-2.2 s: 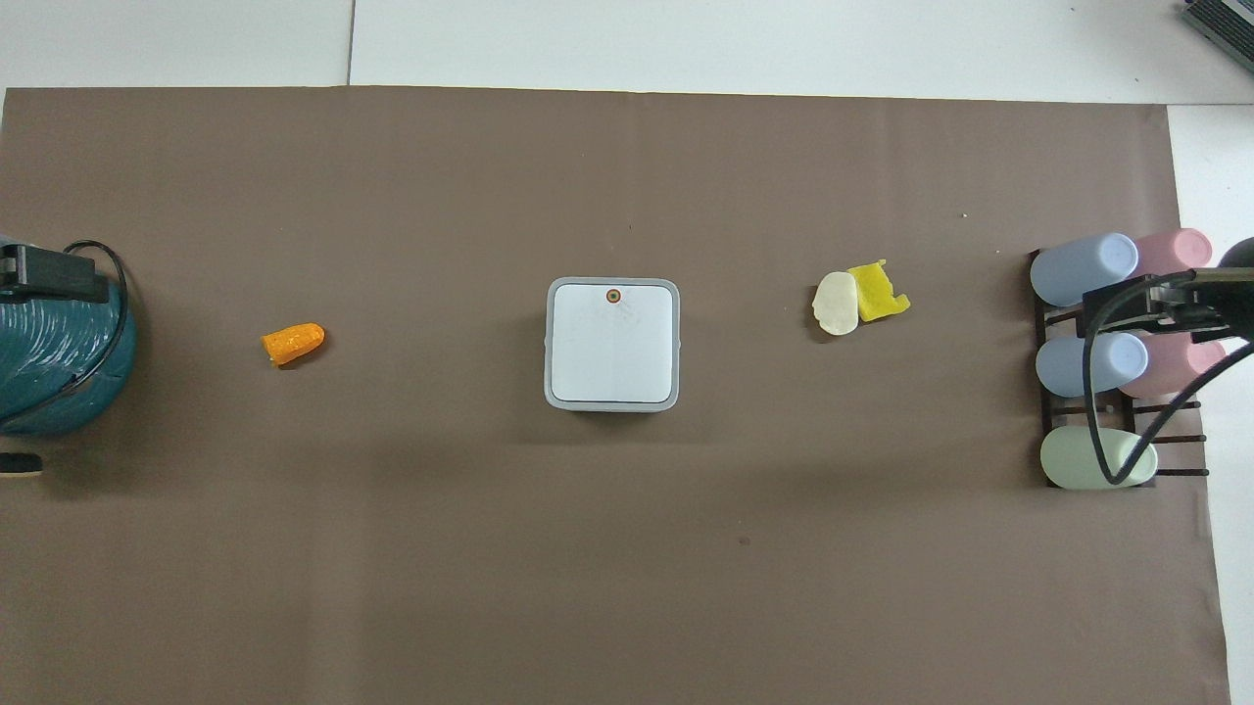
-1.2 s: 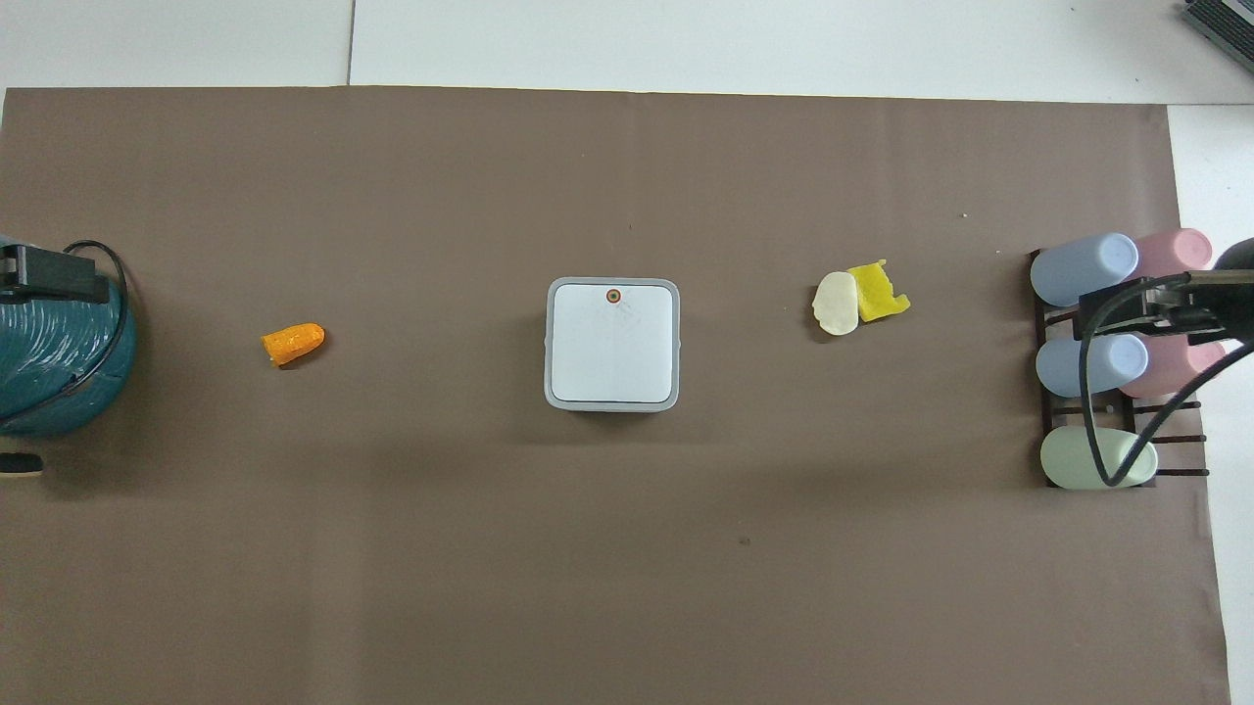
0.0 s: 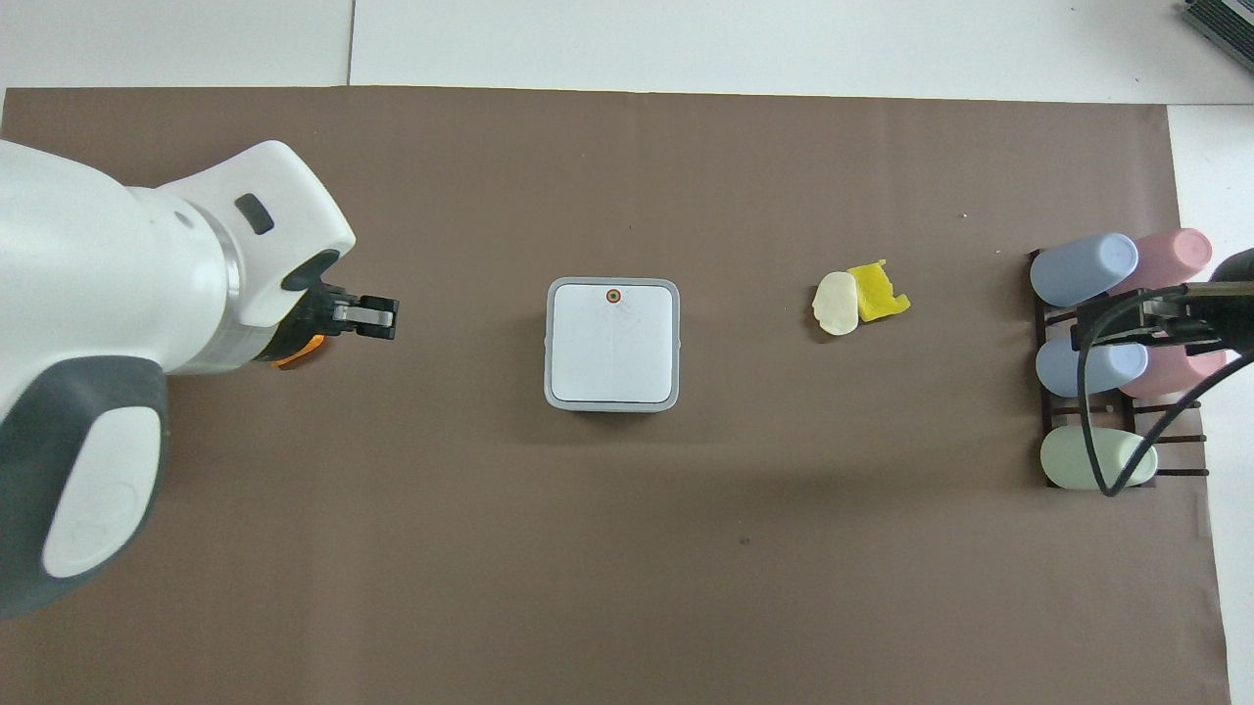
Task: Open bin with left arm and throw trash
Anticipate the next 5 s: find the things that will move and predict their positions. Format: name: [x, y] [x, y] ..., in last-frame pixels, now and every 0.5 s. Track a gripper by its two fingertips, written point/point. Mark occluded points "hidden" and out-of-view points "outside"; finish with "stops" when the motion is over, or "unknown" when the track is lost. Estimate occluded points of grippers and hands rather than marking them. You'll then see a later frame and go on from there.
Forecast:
white bin lid: [613, 343] [613, 343] [613, 343] [613, 343] [613, 358] [611, 386] stops
cream-colored scrap: [837, 302] [837, 302] [837, 302] [837, 302] [830, 304] [807, 295] [775, 274] [713, 287] [626, 335] [619, 344] [616, 340]
robot's left gripper: [435, 304]/[434, 304] [566, 290]/[565, 289] [598, 288]/[597, 288] [619, 297]/[619, 297] [588, 309]/[587, 309] [477, 329]/[477, 329] [356, 308]/[355, 308] [294, 297]/[239, 291] [297, 301]/[224, 274] [285, 309]/[226, 266] [295, 348]/[250, 299]
robot's right gripper: [1186, 342]/[1079, 338] [1118, 314]/[1023, 311] [932, 288]/[859, 297] [866, 290]/[803, 309] [836, 310]/[797, 324] [819, 305]/[808, 308] [748, 279]/[740, 278] [639, 326]/[631, 323] [637, 346]/[622, 341] [664, 345]/[597, 322] [689, 314]/[615, 291]

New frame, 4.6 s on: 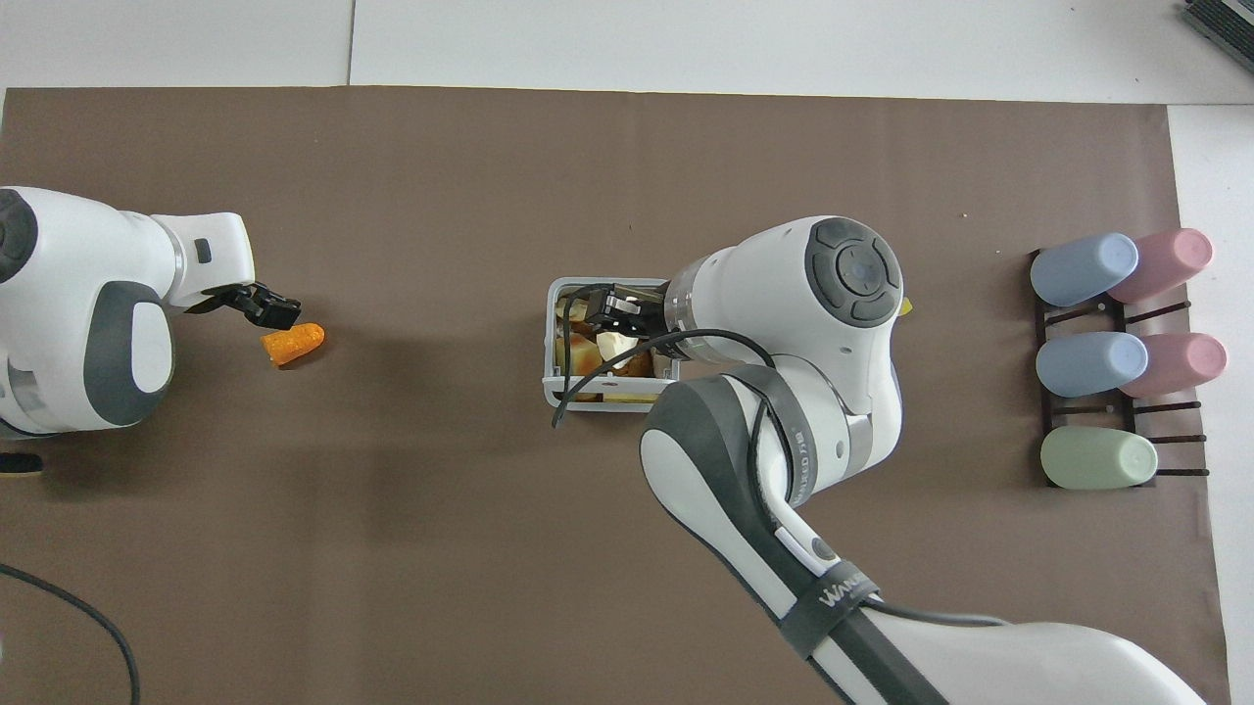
orange carrot piece: [294, 343] [294, 343] [289, 325] [290, 303] [324, 270] [460, 272] [618, 328] [643, 356] stops
yellow scrap: [878, 292] [878, 292] [878, 292] [877, 291] [874, 288] [888, 283] [887, 251] [852, 261] [722, 269] [611, 343] [604, 346]
robot's left gripper: [283, 316]/[228, 270] [297, 357]/[254, 307] [293, 352]/[268, 323] [283, 315]/[266, 296] [381, 281]/[365, 261] [534, 306]/[518, 285] [617, 342]/[591, 312] [602, 346]/[553, 288] [451, 309]/[392, 248] [331, 314]/[242, 278] [226, 306]/[128, 298]
robot's right gripper: [667, 345]/[595, 321] [734, 281]/[659, 261] [901, 250]/[828, 259] [898, 287]/[847, 309] [894, 293]/[874, 303] [888, 294]/[887, 294] [885, 262]/[883, 262] [808, 275]/[807, 275] [686, 275]/[685, 274] [610, 330]/[608, 329] [636, 349]/[589, 318]

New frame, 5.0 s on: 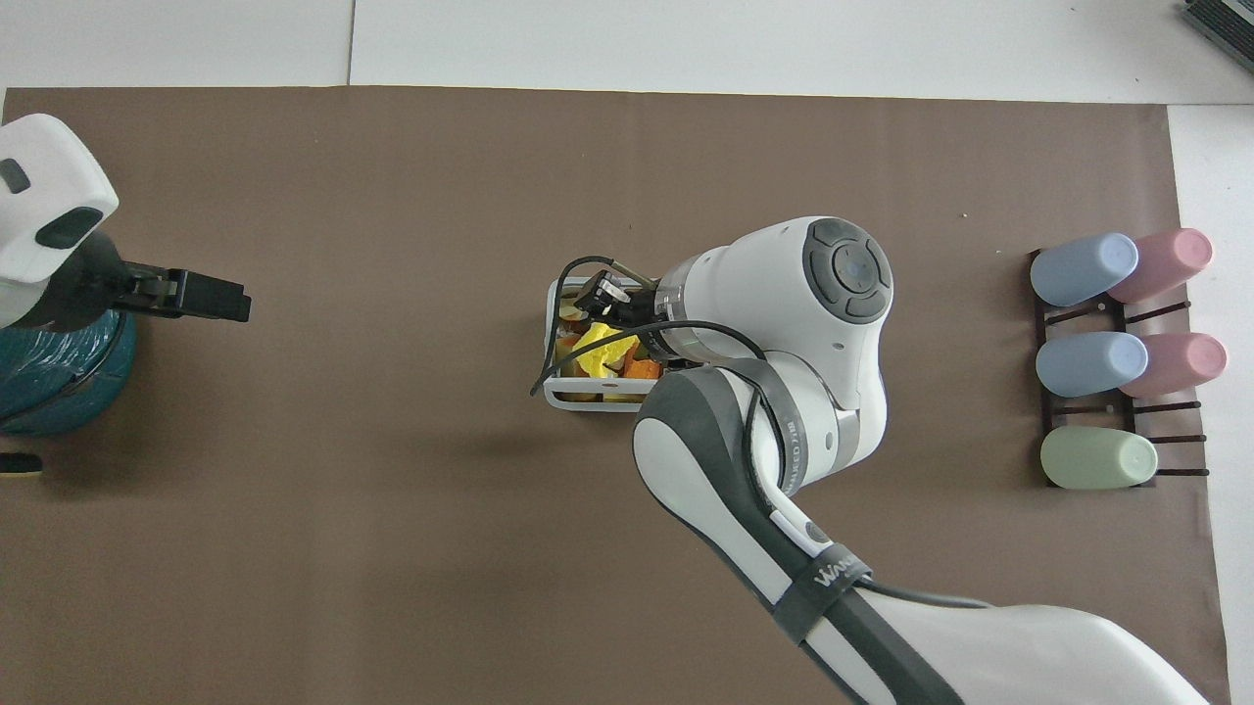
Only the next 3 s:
robot's left gripper: [233, 305]/[134, 297] [121, 305]/[10, 305] [63, 306]/outside [59, 316]/outside [46, 328]/outside [44, 337]/outside [17, 358]/outside
robot's right gripper: [634, 350]/[589, 320] [749, 268]/[674, 237] [985, 228]/[895, 219] [1186, 302]/[1078, 283] [1187, 332]/[1079, 314] [1209, 345]/[1098, 333] [1216, 347]/[1105, 340]

